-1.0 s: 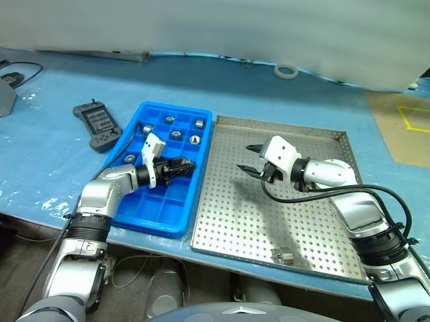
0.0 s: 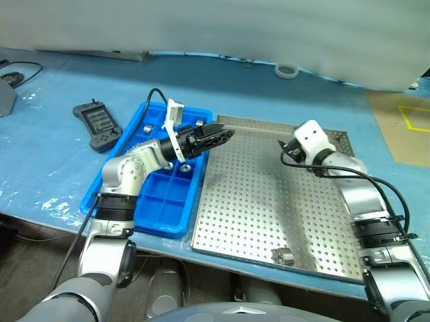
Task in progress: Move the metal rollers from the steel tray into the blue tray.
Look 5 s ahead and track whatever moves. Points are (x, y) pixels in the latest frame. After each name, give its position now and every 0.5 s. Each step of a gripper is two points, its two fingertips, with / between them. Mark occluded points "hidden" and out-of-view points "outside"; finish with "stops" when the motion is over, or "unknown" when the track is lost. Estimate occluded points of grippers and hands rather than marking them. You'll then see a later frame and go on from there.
metal roller: hidden hidden hidden hidden hidden (214, 151) (194, 162) (173, 183) (163, 197) (163, 197) (149, 204)
left gripper: (224, 125)/(235, 132) (228, 130)/(239, 137) (227, 130)/(238, 137) (219, 132)/(229, 140) (187, 139)/(197, 150) (155, 147)/(165, 160) (115, 155)/(130, 165) (99, 151)/(117, 157) (107, 146)/(124, 152) (144, 128)/(158, 133) (188, 128)/(198, 137)
right gripper: (290, 142)/(277, 140) (310, 156)/(301, 156) (309, 161)/(302, 167) (297, 160)/(291, 167) (259, 152)/(254, 163) (220, 145)/(216, 159) (185, 155)/(182, 169) (163, 178)/(162, 192) (157, 186)/(153, 209) (204, 137)/(194, 158) (264, 133)/(243, 149)

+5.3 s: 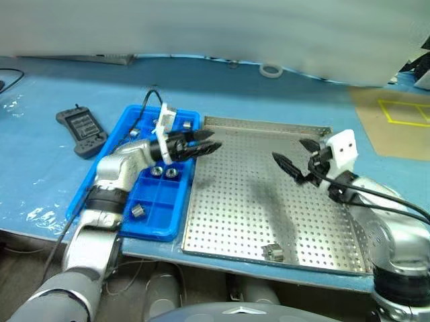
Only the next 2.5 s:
metal roller: (138, 211) (139, 211) (141, 211) (142, 212) (144, 210) (149, 207)
left gripper: (214, 132)/(222, 144) (211, 149)/(219, 162) (212, 155)/(222, 168) (207, 157)/(218, 170) (198, 154)/(211, 166) (193, 152)/(206, 164)
right gripper: (299, 140)/(272, 153) (308, 142)/(279, 157) (318, 169)/(297, 193) (312, 209)/(310, 246) (288, 203)/(295, 241) (279, 207)/(290, 245)

